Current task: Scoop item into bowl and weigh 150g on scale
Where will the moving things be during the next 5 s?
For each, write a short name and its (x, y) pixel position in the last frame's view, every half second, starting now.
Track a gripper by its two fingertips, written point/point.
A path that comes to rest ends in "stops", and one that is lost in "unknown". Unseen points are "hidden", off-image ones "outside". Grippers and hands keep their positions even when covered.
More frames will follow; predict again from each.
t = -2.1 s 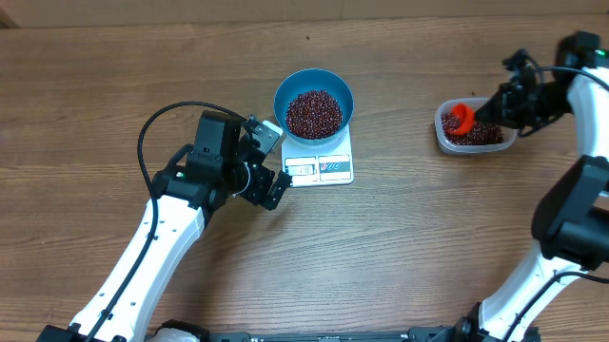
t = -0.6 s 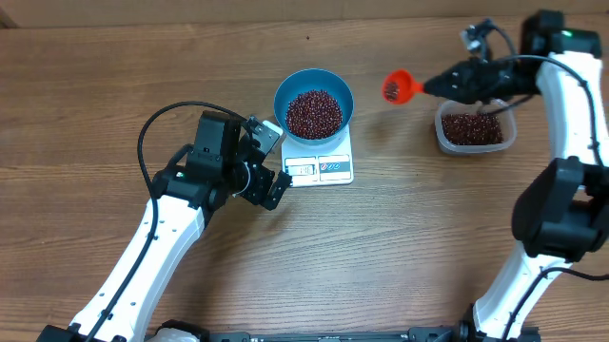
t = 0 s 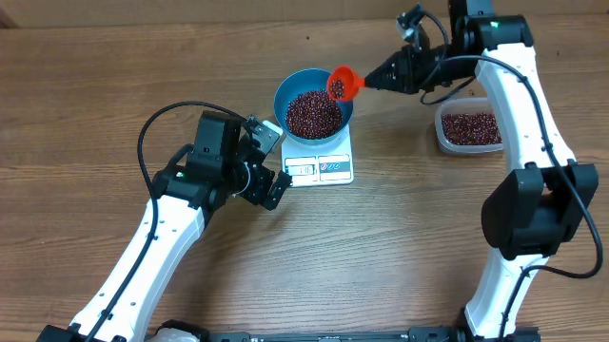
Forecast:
red measuring scoop: (345, 84) (339, 87) (338, 86) (337, 85) (334, 83) (332, 81) stops
robot's right gripper: (370, 84)/(370, 84) (358, 86)/(358, 86) (353, 86)/(353, 86) (351, 86)/(351, 86) (347, 81)/(347, 81) (342, 81)/(342, 81) stops

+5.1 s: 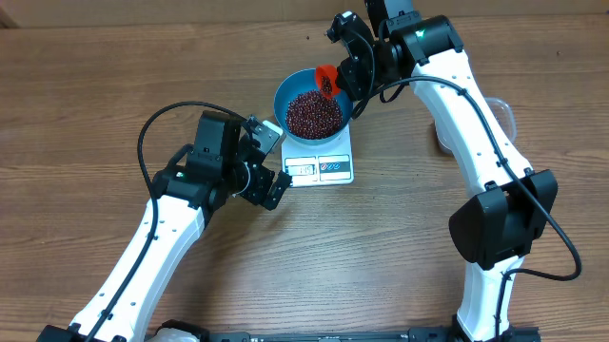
red measuring scoop: (327, 80) (327, 80) (327, 79) (327, 78) (326, 77) (325, 77) (323, 79) (323, 79) (336, 69) (392, 58) (490, 59)
robot's right gripper: (341, 83)/(341, 83) (341, 83)/(342, 83) (341, 83)/(341, 83) (341, 83)/(341, 83) (341, 83)/(341, 82) (341, 81)/(341, 81) (341, 80)/(341, 80) (332, 88)/(332, 88) (361, 71)/(361, 71) (401, 50)/(401, 50) (515, 68)/(515, 68)

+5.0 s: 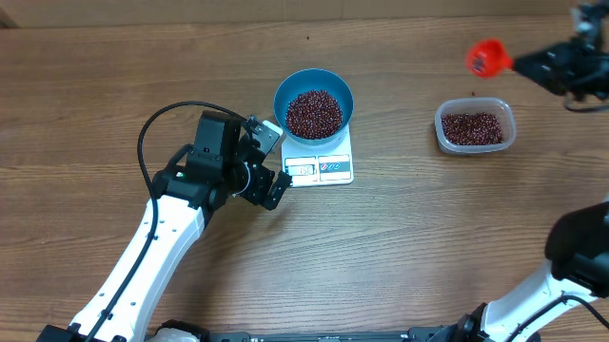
red measuring scoop: (490, 59) (512, 93) (508, 102) (503, 111) (504, 108) (458, 64) (376, 54) (328, 76) (326, 88) stops
robot's right gripper: (515, 68)/(515, 68) (531, 97)/(531, 97) (504, 103)/(504, 103) (509, 106)/(510, 106) (500, 101)/(500, 101) (476, 72)/(476, 72) (374, 59)/(374, 59) (340, 82)/(340, 81) (340, 90)/(340, 90) (339, 93)/(339, 93) (334, 95)/(334, 95)

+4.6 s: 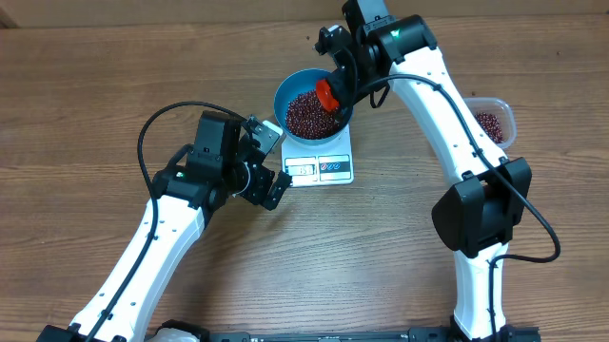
robot's right gripper: (338, 95)/(338, 95) (333, 94)/(333, 93) (333, 91)/(333, 91) (335, 93)/(335, 93) (336, 93)/(336, 93) (333, 98)/(333, 98) (329, 102)/(329, 102) (337, 90)/(337, 90) (350, 87)/(350, 87) (350, 92)/(350, 92) (345, 95)/(345, 94)

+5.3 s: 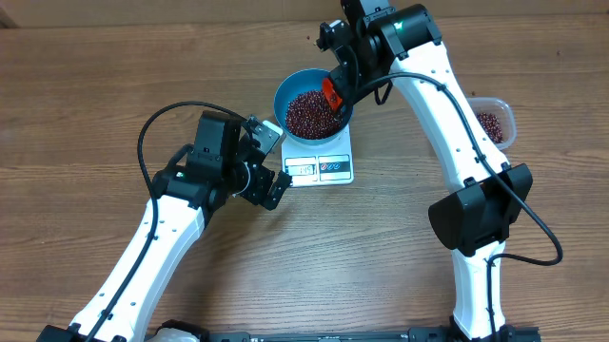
red measuring scoop: (333, 92) (329, 91) (326, 90) (322, 90) (323, 90) (324, 89) (338, 74) (337, 75) (331, 83) (326, 84) (322, 79)
robot's right gripper: (344, 92)/(345, 92) (339, 89)/(339, 89) (338, 89)/(338, 89) (331, 92)/(331, 92) (342, 90)/(342, 90) (342, 87)/(342, 87) (358, 74)/(358, 74) (356, 75)/(356, 75) (340, 89)/(340, 89) (340, 85)/(340, 85) (334, 86)/(334, 86)

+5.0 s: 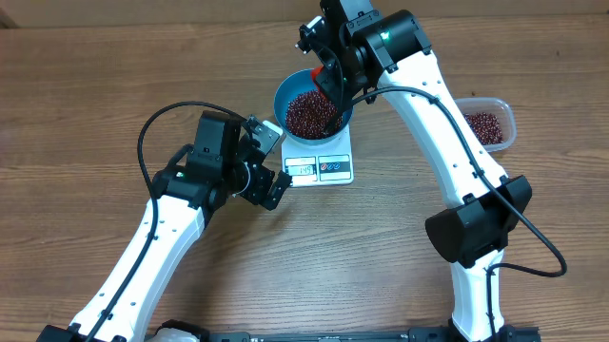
red measuring scoop: (322, 79) (322, 79) (324, 78) (317, 87) (323, 84) (332, 76) (345, 62) (350, 59) (340, 71) (330, 81) (325, 90)
robot's right gripper: (334, 86)/(334, 86) (333, 87)/(333, 87) (334, 88)/(334, 88) (331, 90)/(331, 90) (332, 88)/(332, 88) (366, 69)/(366, 69) (371, 60)/(371, 60) (370, 59)/(370, 59) (345, 75)/(345, 74) (345, 88)/(345, 88) (338, 93)/(338, 92)

